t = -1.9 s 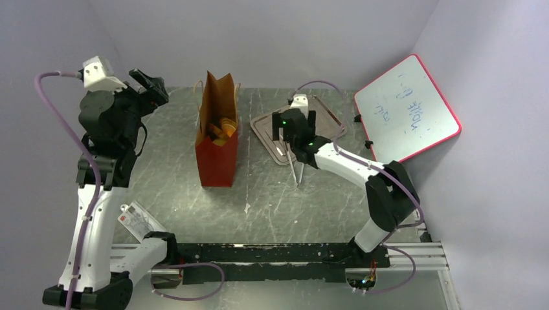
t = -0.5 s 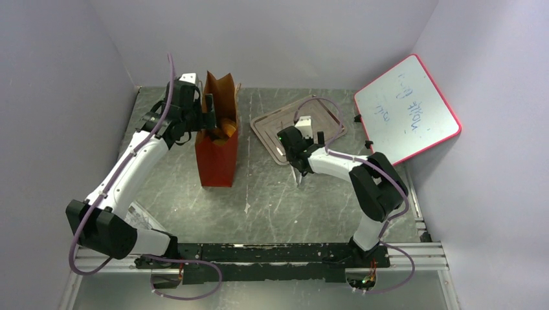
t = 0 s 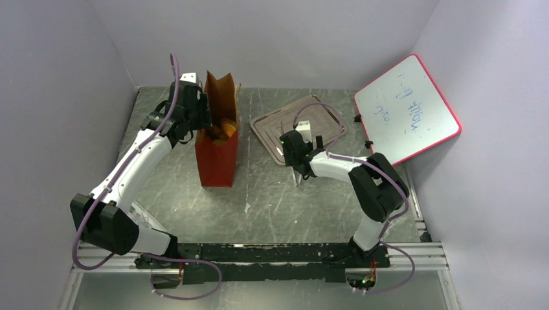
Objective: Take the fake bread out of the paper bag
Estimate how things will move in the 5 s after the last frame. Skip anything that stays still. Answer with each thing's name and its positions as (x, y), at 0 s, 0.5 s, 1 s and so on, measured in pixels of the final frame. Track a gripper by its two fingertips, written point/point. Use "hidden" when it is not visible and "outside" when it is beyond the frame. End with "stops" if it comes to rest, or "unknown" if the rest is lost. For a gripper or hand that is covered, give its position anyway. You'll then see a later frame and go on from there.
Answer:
red paper bag: (218, 131) (217, 131) (217, 131) (217, 131) (216, 130) (218, 126) (213, 126) (215, 128) (221, 132) (224, 142) (221, 147)
white-handled metal tongs: (292, 155) (291, 155) (291, 155) (290, 155) (290, 155) (290, 155) (292, 157) (297, 156) (302, 157) (307, 155) (309, 152)
round yellow bread slice: (228, 127) (228, 127) (228, 127) (228, 127) (228, 127) (228, 126) (211, 125) hidden hidden hidden hidden
robot's left gripper: (192, 121)/(209, 120) (199, 119)/(199, 119) (198, 119)/(199, 119) (198, 118)/(199, 118) (198, 118)/(198, 118) (190, 105)/(191, 105) (191, 99)/(192, 99) (212, 120)/(212, 120) (222, 128)/(222, 128) (225, 141)/(225, 141) (224, 146)/(224, 145)
robot's right gripper: (295, 157)/(318, 155) (295, 155)/(319, 154) (289, 159)/(312, 158) (287, 162)/(308, 160) (287, 161)/(302, 159) (288, 161)/(299, 159) (291, 165)/(301, 163) (294, 160)/(304, 159) (300, 160)/(311, 159) (305, 158)/(315, 157) (306, 156)/(316, 155)

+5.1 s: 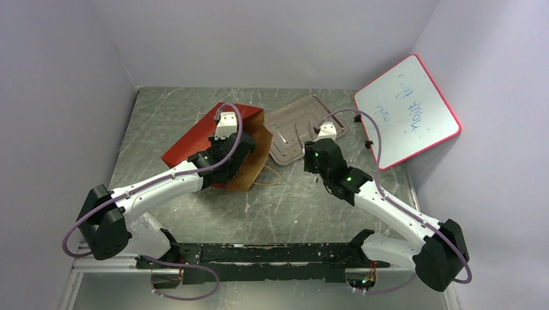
white-handled metal tongs: (310, 152) (303, 160) (289, 166) (273, 173) (257, 180) (249, 182) stops
robot's left gripper: (223, 145)/(223, 145) (226, 140)/(226, 140) (234, 137)/(234, 137) (235, 135)/(235, 135) (222, 139)/(222, 139) (222, 144)/(222, 144) (223, 145)/(224, 145) stops
robot's right gripper: (306, 157)/(316, 155) (300, 167)/(310, 165) (294, 167)/(303, 164) (269, 189)/(277, 184) (257, 188)/(266, 183) (249, 188)/(257, 183) (247, 193)/(257, 187) (246, 189)/(256, 185) (248, 190)/(256, 185) (248, 193)/(258, 187) (253, 189)/(254, 188)

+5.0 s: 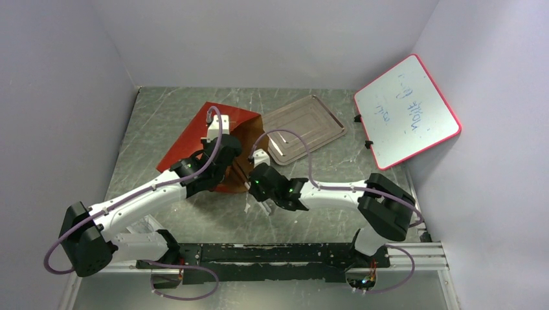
red paper bag: (216, 149) (214, 152) (214, 140) (210, 133) (208, 129) (200, 125) (195, 123) stops
white-handled metal tongs: (249, 183) (256, 176) (265, 171) (273, 170) (274, 168) (282, 167) (289, 166) (300, 161) (320, 149) (334, 142) (337, 143)
long orange bread loaf: hidden hidden (242, 141) (248, 133) (248, 132) (255, 135) (264, 137) (281, 134) (302, 122) (316, 114) (316, 113)
robot's left gripper: (221, 148)/(221, 148) (218, 147)/(218, 147) (211, 131)/(211, 131) (209, 126)/(209, 126) (210, 126)/(210, 126) (201, 126)/(201, 126) (196, 127)/(196, 127) (196, 125)/(196, 125) stops
robot's right gripper: (253, 189)/(255, 188) (260, 180)/(263, 179) (269, 178)/(272, 177) (277, 176)/(281, 175) (278, 173)/(282, 171) (286, 173)/(291, 172) (295, 172)/(300, 171) (300, 170)/(305, 169) (314, 150)/(319, 150) (336, 143)/(340, 144) (340, 144)/(343, 146)

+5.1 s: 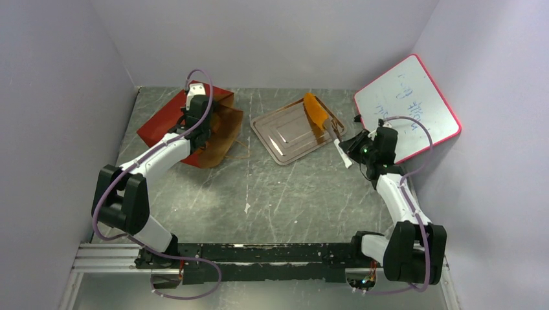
white-handled metal tongs: (338, 143) (344, 145) (345, 146) (346, 146) (347, 146) (347, 146) (328, 146) (284, 154) (252, 158) (239, 154) (234, 154)
robot's right gripper: (342, 145)/(345, 147) (348, 148)/(350, 150) (348, 147)/(352, 151) (348, 147)/(352, 151) (348, 147)/(353, 151) (349, 148)/(353, 152) (342, 146)/(347, 149) (285, 156)/(290, 157) (254, 160)/(259, 161) (243, 156)/(249, 159) (239, 155)/(245, 159)

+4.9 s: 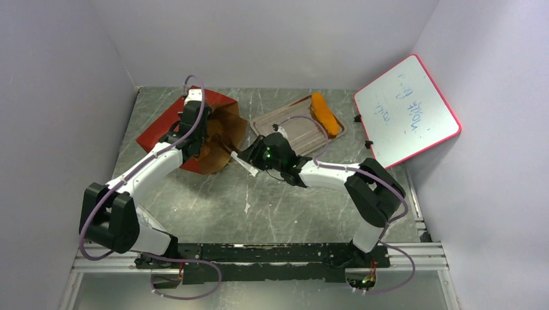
white-handled metal tongs: (234, 154) (232, 152) (228, 151) (225, 150) (224, 150) (228, 148) (241, 145) (271, 150) (312, 138) (309, 142) (307, 132)
round yellow bread slice: (214, 129) (213, 129) (211, 128) (210, 129) (210, 129) (213, 128) (223, 124) (254, 123) (303, 111) (302, 122) (298, 110)
robot's right gripper: (239, 155)/(245, 159) (237, 153)/(243, 158) (234, 152)/(239, 157) (232, 151)/(237, 156) (230, 151)/(235, 155) (234, 152)/(235, 153) (246, 145)/(248, 146) (277, 151)/(279, 151) (322, 146)/(324, 148) (313, 146)/(314, 148) (311, 134)/(312, 136)

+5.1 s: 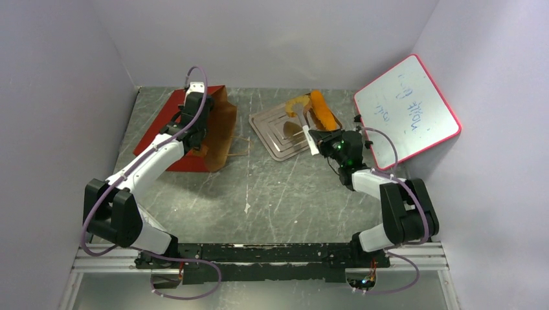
red paper bag: (189, 131) (189, 131) (190, 131) (190, 132) (190, 134) (191, 140) (191, 143) stops
white-handled metal tongs: (306, 129) (305, 134) (311, 135) (316, 140) (314, 145) (288, 152) (259, 172) (237, 184) (229, 185) stops
round yellow bread slice: (297, 106) (296, 115) stops
robot's left gripper: (194, 122)/(194, 122) (194, 122)/(194, 122) (196, 123)/(196, 123) (196, 123)/(196, 123) (195, 126)/(195, 126) (196, 137)/(196, 137) stops
robot's right gripper: (311, 133)/(311, 135) (310, 136)/(311, 141) (316, 135)/(317, 142) (321, 142)/(323, 149) (324, 147)/(327, 153) (283, 154)/(287, 157) (250, 183)/(256, 184) (243, 186)/(250, 188) (233, 187)/(239, 190) (229, 192)/(235, 195) (234, 188)/(239, 192)

